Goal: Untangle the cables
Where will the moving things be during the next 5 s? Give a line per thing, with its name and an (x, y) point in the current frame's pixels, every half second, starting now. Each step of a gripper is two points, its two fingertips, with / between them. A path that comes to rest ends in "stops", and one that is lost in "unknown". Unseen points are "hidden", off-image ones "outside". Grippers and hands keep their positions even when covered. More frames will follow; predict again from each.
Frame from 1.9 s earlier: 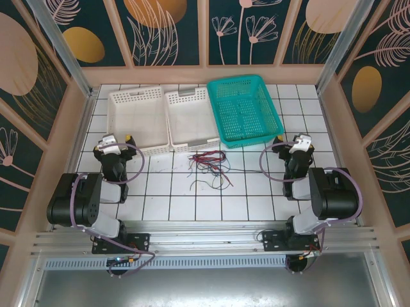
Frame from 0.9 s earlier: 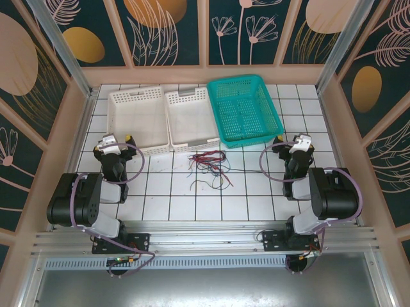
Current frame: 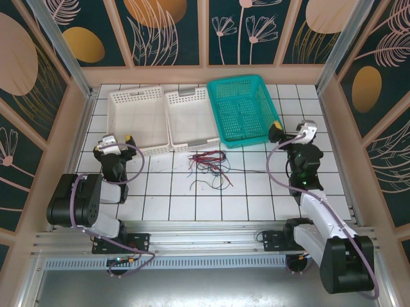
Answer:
black cable: (225, 166) (225, 166) (225, 166) (225, 166) (225, 166) (225, 166) (225, 166) (225, 166) (225, 166) (220, 164) (214, 164)
robot's left gripper: (103, 143)/(126, 136) (95, 131)/(118, 123) (109, 126)/(126, 114) (134, 154)/(150, 145) (154, 159)/(174, 152) (173, 160)/(194, 156) (184, 164)/(203, 161) (191, 164)/(203, 161) (195, 163)/(199, 162) (189, 169)/(189, 169) (186, 173)/(186, 173)
robot's right gripper: (277, 122)/(301, 125) (276, 117)/(289, 125) (249, 131)/(266, 133) (231, 145)/(250, 143) (225, 151)/(244, 148) (221, 155)/(238, 151) (219, 156)/(236, 152) (220, 156)/(236, 152) (219, 157)/(235, 153) (215, 163)/(228, 159) (207, 170)/(217, 166)

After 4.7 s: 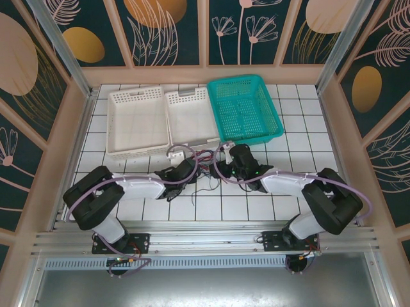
red cable: (204, 160) (199, 161) (193, 162) (189, 160) (185, 159) (183, 163) (183, 167) (186, 170) (186, 170) (185, 170) (188, 169)
red cable: (208, 164) (205, 164) (202, 164) (197, 163) (193, 162) (192, 165) (192, 167) (193, 168) (191, 169) (190, 170) (193, 169)
blue cable: (208, 169) (205, 169) (201, 169) (199, 167) (198, 166) (196, 167) (195, 170) (192, 173) (192, 175) (192, 177) (196, 177)
blue cable: (204, 166) (201, 166) (197, 166) (194, 163) (191, 161) (189, 165) (188, 169) (187, 173) (187, 175) (186, 176) (191, 176)
black cable: (217, 164) (213, 164) (209, 164) (203, 164) (197, 163) (195, 165) (195, 169) (198, 175) (198, 178) (198, 182) (203, 184)
green cable: (208, 184) (207, 185) (206, 187) (208, 186) (213, 183) (224, 171) (230, 161) (240, 148) (241, 148) (242, 148) (229, 157)
robot's left gripper: (187, 170)/(187, 170) (187, 173)/(187, 173) (190, 173)/(190, 173) (186, 167)/(186, 167) (177, 166)/(177, 166) (171, 169)/(171, 169) (168, 174)/(168, 174) (165, 180)/(165, 180) (163, 180)/(163, 180) (164, 180)/(164, 180) (175, 177)/(175, 177)
robot's right gripper: (212, 166)/(223, 162) (205, 171)/(214, 167) (204, 171)/(211, 168) (208, 169)/(208, 169) (218, 162)/(218, 162) (240, 152)/(240, 152) (264, 145)/(264, 145) (283, 124)/(283, 124) (302, 111)/(302, 111) (289, 118)/(289, 118) (235, 144)/(244, 144)

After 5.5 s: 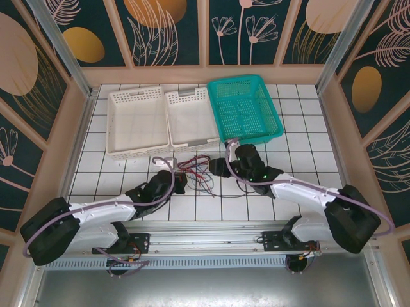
red cable: (193, 167) (194, 168) (194, 169) (194, 168) (193, 169) (195, 169) (204, 168) (207, 168) (201, 170) (195, 171) (195, 170)
red cable: (199, 169) (199, 170) (200, 172) (200, 172) (200, 172) (202, 171) (211, 166) (215, 163) (209, 165) (204, 167) (205, 165)
blue cable: (202, 178) (204, 178) (205, 177) (205, 177) (204, 178) (207, 176) (219, 167) (238, 157) (269, 143) (300, 130) (270, 125)
blue cable: (197, 175) (199, 176) (199, 176) (199, 176) (199, 177) (200, 176) (204, 171) (204, 169) (199, 170) (194, 171) (195, 170)
black cable: (210, 185) (211, 185) (211, 185) (211, 185) (211, 185) (211, 185) (211, 183) (209, 182) (206, 181) stops
green cable: (214, 164) (213, 164) (214, 163) (214, 164) (214, 164) (215, 165) (220, 166) (225, 168) (227, 169) stops
robot's left gripper: (185, 175)/(185, 175) (187, 175)/(187, 175) (187, 177)/(187, 177) (187, 177)/(187, 177) (187, 176)/(187, 176) (186, 178)/(186, 178) (182, 180)/(182, 180) (174, 182)/(174, 182) (166, 183)/(166, 183) (160, 184)/(160, 184) (167, 181)/(167, 181)
robot's right gripper: (210, 163)/(218, 162) (208, 161)/(213, 161) (210, 154)/(216, 154) (210, 160)/(215, 160) (207, 160)/(212, 160) (210, 160)/(210, 160) (239, 143)/(239, 143) (257, 137)/(257, 137) (284, 124)/(284, 124) (315, 115)/(315, 115) (294, 92)/(294, 92)

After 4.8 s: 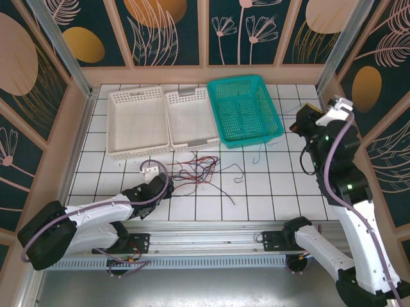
red cable: (195, 171) (195, 168) (195, 168) (195, 168) (197, 168) (199, 168) (201, 169) (201, 169) (202, 169) (205, 170) (210, 170)
red cable: (204, 166) (205, 162) (205, 162) (206, 162) (207, 162) (208, 162) (209, 162) (210, 163) (211, 163) (220, 161) (235, 157)
blue cable: (275, 131) (261, 116) (250, 117) (247, 119) (246, 120) stops
blue cable: (195, 171) (195, 168) (195, 168) (195, 168) (197, 169) (199, 170) (201, 171) (201, 171) (202, 170) (207, 168) (214, 166)
black cable: (203, 181) (207, 178) (207, 178) (208, 177) (210, 178) (211, 179) (213, 180) (213, 180) (214, 180) (216, 181) (218, 179)
green cable: (229, 171) (229, 170) (229, 170) (229, 170) (229, 170) (229, 170) (229, 170) (229, 170) (229, 170) (232, 168) (237, 165)
robot's left gripper: (162, 184)/(162, 184) (170, 178)/(170, 178) (171, 180)/(171, 180) (173, 180)/(173, 180) (175, 181)/(175, 181) (178, 183)/(178, 183) (178, 183)/(178, 183) (177, 183)/(177, 183) (177, 183)/(177, 183) (178, 183)/(178, 183) (183, 178)/(183, 178)
robot's right gripper: (305, 105)/(305, 105) (278, 83)/(278, 83) (265, 94)/(265, 94) (257, 99)/(261, 101) (246, 99)/(257, 102) (222, 156)/(232, 156) (219, 167)/(226, 166) (213, 173)/(220, 171) (218, 172)/(218, 172) (229, 160)/(229, 160) (253, 152)/(253, 152)

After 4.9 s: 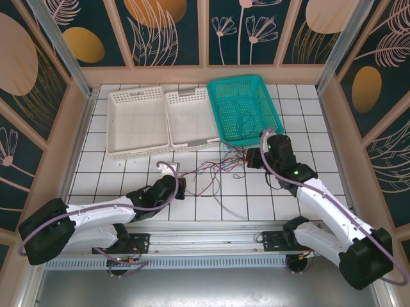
red cable: (209, 171) (213, 166) (210, 164) (197, 162) (195, 159) (193, 156) (193, 155) (193, 155) (193, 156) stops
red cable: (232, 159) (245, 150) (254, 154) (251, 153) (247, 161) (244, 168) stops
blue cable: (213, 167) (219, 162) (217, 162) (207, 161) (209, 161) stops
black cable: (217, 181) (222, 170) (224, 165) stops
green cable: (236, 165) (242, 163) (250, 164) (261, 167) (259, 168) (256, 170) stops
robot's left gripper: (182, 179)/(182, 179) (181, 175)/(181, 175) (173, 172)/(173, 172) (152, 171)/(152, 171) (145, 164)/(145, 164) (155, 163)/(155, 163) (162, 164)/(162, 164) (164, 167)/(164, 167) (163, 169)/(163, 169) stops
robot's right gripper: (249, 152)/(249, 152) (265, 152)/(265, 152) (283, 151)/(283, 151) (299, 149)/(299, 149) (289, 156)/(289, 156) (275, 148)/(283, 153) (260, 112)/(271, 116) (253, 127)/(263, 129) (253, 131)/(255, 131) (251, 109)/(251, 109) (242, 87)/(243, 87)

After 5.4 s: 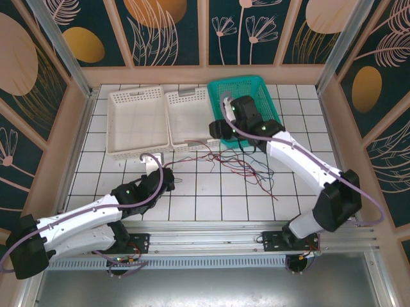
red cable: (192, 157) (191, 157) (192, 155) (193, 152) (179, 150) (167, 148) (164, 141) (165, 137) (182, 143) (192, 146) (194, 145)
red cable: (242, 171) (242, 171) (243, 170) (248, 167) (249, 164) (250, 163) (249, 169) (249, 175) (251, 176) stops
blue cable: (211, 160) (211, 160) (211, 160) (207, 157) (199, 153) (189, 151) (175, 161) (167, 168) (183, 167) (193, 166) (193, 166)
black cable: (222, 164) (222, 164) (223, 163) (223, 160) (217, 156) (212, 154) (210, 161) (208, 168) (210, 168) stops
green cable: (256, 170) (256, 170) (255, 170) (252, 168) (250, 166) (250, 164) (253, 167) (255, 170) stops
robot's left gripper: (166, 169)/(166, 169) (166, 167)/(166, 167) (165, 166)/(165, 166) (149, 167)/(149, 167) (130, 160)/(130, 160) (113, 156)/(113, 156) (101, 153)/(101, 153) (150, 145)/(150, 145) (173, 153)/(173, 153) (182, 155)/(182, 155) (183, 157)/(183, 157)
robot's right gripper: (212, 128)/(223, 126) (209, 166)/(220, 162) (215, 162)/(215, 162) (264, 140)/(264, 140) (301, 140)/(301, 140) (318, 145)/(318, 145) (311, 149)/(311, 149) (256, 149)/(256, 149) (227, 155)/(237, 153) (209, 155)/(222, 148) (210, 146)/(213, 145)

